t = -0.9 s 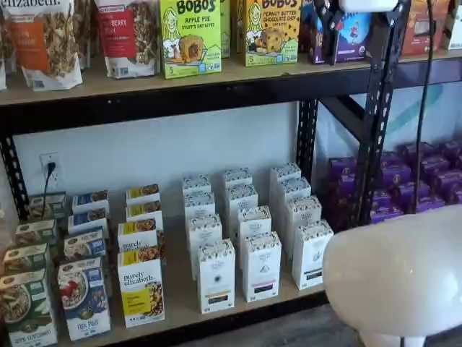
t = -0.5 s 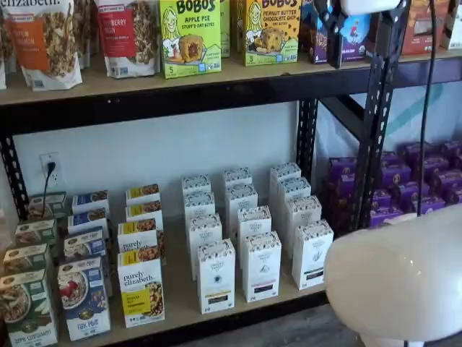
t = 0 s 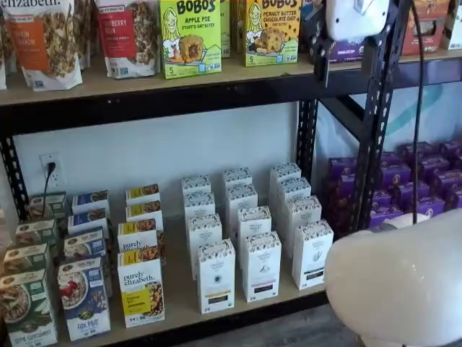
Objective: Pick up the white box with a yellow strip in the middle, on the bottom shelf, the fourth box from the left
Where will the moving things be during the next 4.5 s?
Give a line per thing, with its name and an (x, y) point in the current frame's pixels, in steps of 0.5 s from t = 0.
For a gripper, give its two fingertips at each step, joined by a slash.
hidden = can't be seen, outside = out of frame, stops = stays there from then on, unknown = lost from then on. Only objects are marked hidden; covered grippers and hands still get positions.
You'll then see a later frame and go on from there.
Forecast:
gripper: (323, 80)/(366, 72) (301, 118)/(342, 110) (285, 146)/(324, 139) (274, 168)/(311, 160) (258, 189)/(294, 181) (246, 211)/(280, 203) (237, 227)/(269, 220) (226, 237)/(258, 229) (217, 248)/(248, 241) (219, 250)/(248, 241)

